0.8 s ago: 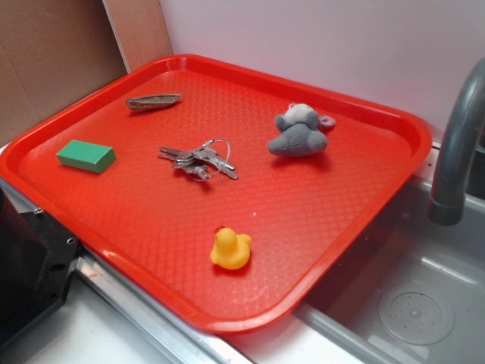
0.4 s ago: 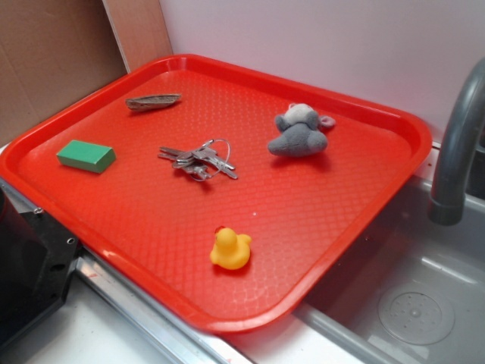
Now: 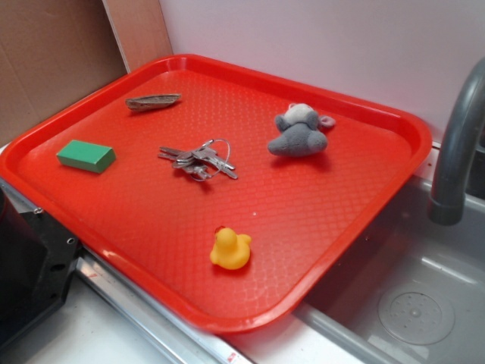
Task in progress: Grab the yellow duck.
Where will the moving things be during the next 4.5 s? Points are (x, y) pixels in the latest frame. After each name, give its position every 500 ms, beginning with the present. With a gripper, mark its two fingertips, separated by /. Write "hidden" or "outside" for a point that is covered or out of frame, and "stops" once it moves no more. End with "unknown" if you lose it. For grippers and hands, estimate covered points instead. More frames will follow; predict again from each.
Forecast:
robot's right gripper: outside (167, 22)/(197, 49) (177, 77)/(192, 121) (181, 97)/(199, 132) (187, 143)/(204, 179) (206, 162)/(221, 199) (229, 175)/(235, 220) (226, 180)/(228, 229) (242, 232)/(241, 287) (243, 238)/(246, 275)

